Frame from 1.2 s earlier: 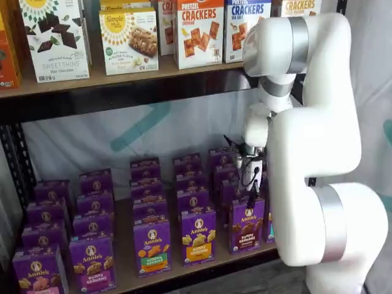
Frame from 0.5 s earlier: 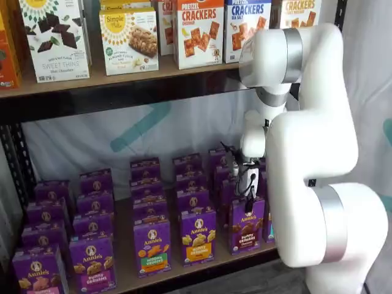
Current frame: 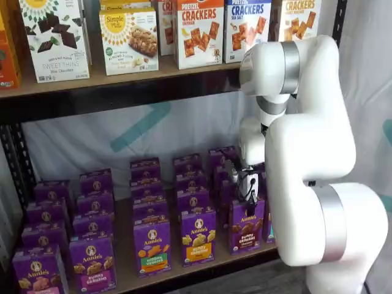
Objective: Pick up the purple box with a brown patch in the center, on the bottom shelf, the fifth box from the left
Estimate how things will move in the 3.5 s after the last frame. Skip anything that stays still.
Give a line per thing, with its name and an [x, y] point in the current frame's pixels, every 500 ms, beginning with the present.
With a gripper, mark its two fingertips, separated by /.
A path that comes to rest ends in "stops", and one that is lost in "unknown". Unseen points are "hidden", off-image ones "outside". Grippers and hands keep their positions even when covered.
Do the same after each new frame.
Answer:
robot gripper: [250, 216]/[244, 206] [249, 218]/[244, 208] [249, 221]/[244, 210] [248, 220]/[244, 211] [247, 219]/[244, 212] stops

